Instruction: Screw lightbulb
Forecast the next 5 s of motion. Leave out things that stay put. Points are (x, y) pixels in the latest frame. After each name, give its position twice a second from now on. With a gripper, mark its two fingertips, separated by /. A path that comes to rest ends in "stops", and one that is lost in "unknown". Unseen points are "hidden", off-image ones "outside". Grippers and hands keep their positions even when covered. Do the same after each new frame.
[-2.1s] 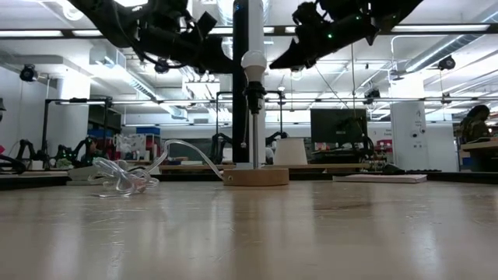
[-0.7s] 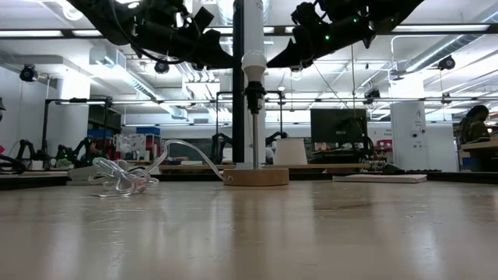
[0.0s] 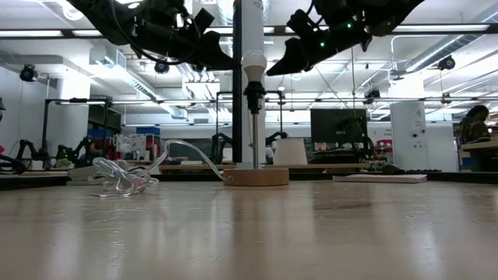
robot's left gripper: (240, 66)/(240, 66) (240, 66)/(240, 66) (239, 68)/(239, 68) (237, 64)/(237, 64) (238, 63)/(238, 63) (244, 64)/(244, 64) (247, 64)/(247, 64) (237, 64)/(237, 64) (251, 70)/(251, 70) stops
robot's right gripper: (270, 71)/(270, 71) (267, 66)/(267, 66) (266, 65)/(266, 65) (275, 69)/(275, 69) (266, 54)/(266, 54) (264, 59)/(264, 59) (266, 63)/(266, 63) (271, 67)/(271, 67) stops

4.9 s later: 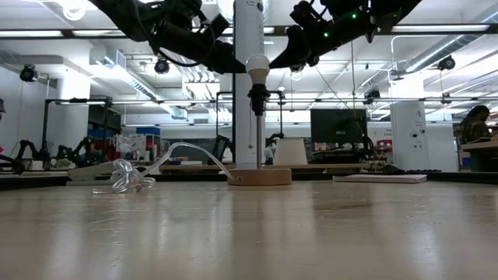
robot's left gripper: (252, 70)/(252, 70) (251, 66)/(251, 66) (245, 69)/(245, 69) (245, 73)/(245, 73) (246, 69)/(246, 69) (241, 70)/(241, 70) (248, 65)/(248, 65) (241, 66)/(241, 66) (251, 70)/(251, 70) (251, 73)/(251, 73) (251, 66)/(251, 66)

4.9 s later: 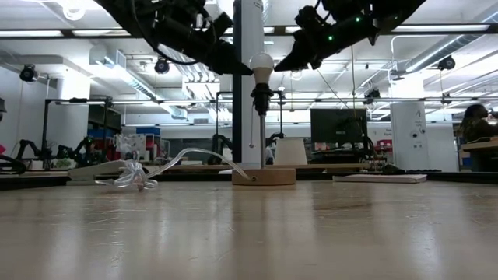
robot's left gripper: (253, 70)/(253, 70) (244, 67)/(244, 67) (251, 63)/(251, 63) (246, 60)/(246, 60) (251, 62)/(251, 62) (252, 59)/(252, 59) (247, 70)/(247, 70) (252, 68)/(252, 68) (247, 64)/(247, 64) (255, 64)/(255, 64) (254, 59)/(254, 59)
robot's right gripper: (276, 70)/(276, 70) (275, 64)/(275, 64) (276, 65)/(276, 65) (277, 62)/(277, 62) (275, 60)/(275, 60) (284, 73)/(284, 73) (277, 60)/(277, 60) (277, 65)/(277, 65) (279, 62)/(279, 62) (277, 58)/(277, 58) (281, 63)/(281, 63)

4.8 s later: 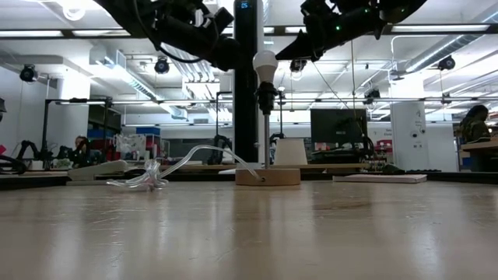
robot's left gripper: (255, 64)/(255, 64) (251, 55)/(251, 55) (253, 64)/(253, 64) (255, 59)/(255, 59) (253, 55)/(253, 55) (257, 60)/(257, 60) (251, 56)/(251, 56) (253, 62)/(253, 62) (254, 52)/(254, 52) (253, 64)/(253, 64) (254, 64)/(254, 64)
robot's right gripper: (278, 58)/(278, 58) (284, 69)/(284, 69) (279, 59)/(279, 59) (283, 67)/(283, 67) (285, 70)/(285, 70) (282, 63)/(282, 63) (284, 65)/(284, 65) (280, 57)/(280, 57) (285, 64)/(285, 64) (281, 54)/(281, 54) (285, 62)/(285, 62)

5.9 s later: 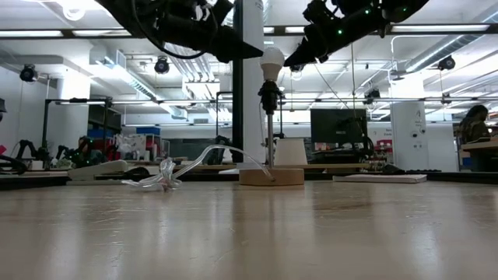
white light bulb: (272, 65) (269, 65) (268, 65) (269, 65) (271, 65) (271, 65) (277, 63) (307, 93) (342, 142) (369, 158) (384, 165)
robot's left gripper: (262, 53)/(262, 53) (255, 45)/(255, 45) (249, 69)/(249, 69) (254, 72)/(254, 72) (259, 72)/(259, 72) (260, 70)/(260, 70) (255, 59)/(255, 59) (242, 38)/(242, 38) stops
robot's right gripper: (283, 63)/(283, 63) (286, 68)/(286, 68) (285, 82)/(285, 82) (282, 81)/(283, 80) (275, 73)/(279, 73) (264, 73)/(268, 73) (268, 60)/(270, 60) (326, 114)/(326, 116) (351, 154)/(348, 156) (391, 168)/(379, 168) (412, 192)/(395, 189)

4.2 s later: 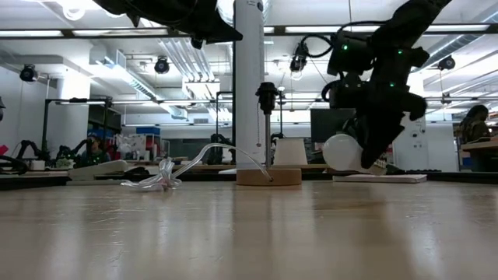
white light bulb: (351, 155) (381, 159) (386, 169) (394, 171) (410, 171) (411, 172) (393, 172) (403, 172) (412, 172) (395, 172) (399, 172)
robot's left gripper: (241, 38)/(241, 38) (241, 38)/(241, 38) (241, 38)/(241, 38) (241, 38)/(241, 38) (244, 28)/(244, 28) (166, 23)/(166, 23) (126, 53)/(126, 53) (147, 77)/(147, 77) (123, 97)/(123, 97) (101, 105)/(101, 105) (85, 112)/(85, 112)
robot's right gripper: (366, 165)/(360, 166) (402, 177)/(389, 176) (416, 190)/(394, 186) (403, 135)/(378, 140) outside/(373, 18) outside outside (411, 13)/(407, 16) stops

